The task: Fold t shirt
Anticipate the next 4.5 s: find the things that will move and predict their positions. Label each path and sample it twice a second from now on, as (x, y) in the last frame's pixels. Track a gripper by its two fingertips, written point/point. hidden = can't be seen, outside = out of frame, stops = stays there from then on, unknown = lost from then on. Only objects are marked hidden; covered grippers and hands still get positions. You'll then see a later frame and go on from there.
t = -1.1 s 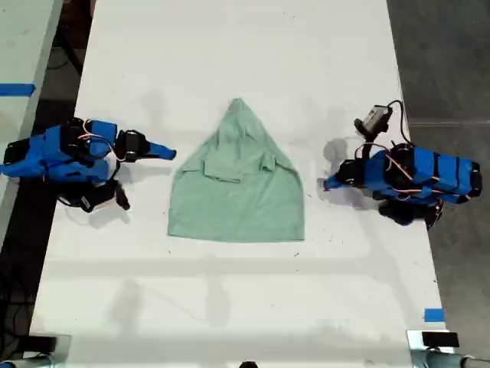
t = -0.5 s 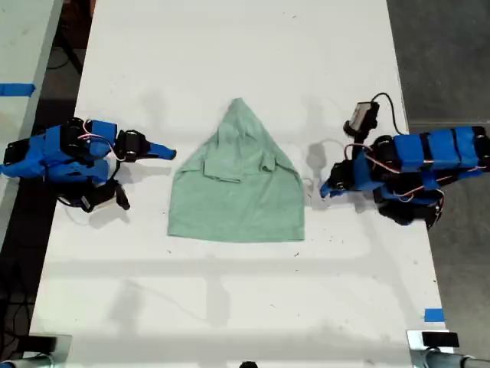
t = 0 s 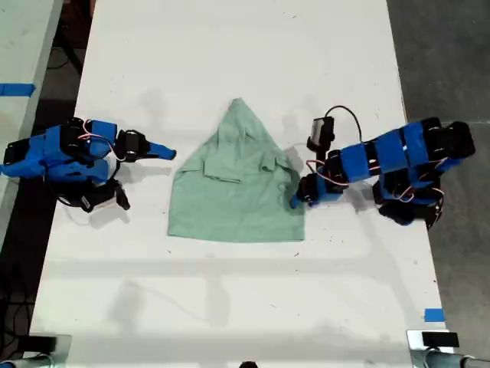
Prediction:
green t-shirt: (237, 186) (246, 190) (245, 189) (242, 187) stops
robot's right gripper: (305, 201)/(317, 202) (308, 198)/(309, 198) (258, 193)/(259, 193) (262, 190)/(274, 189) (314, 180)/(315, 180) (328, 187)/(329, 187) stops

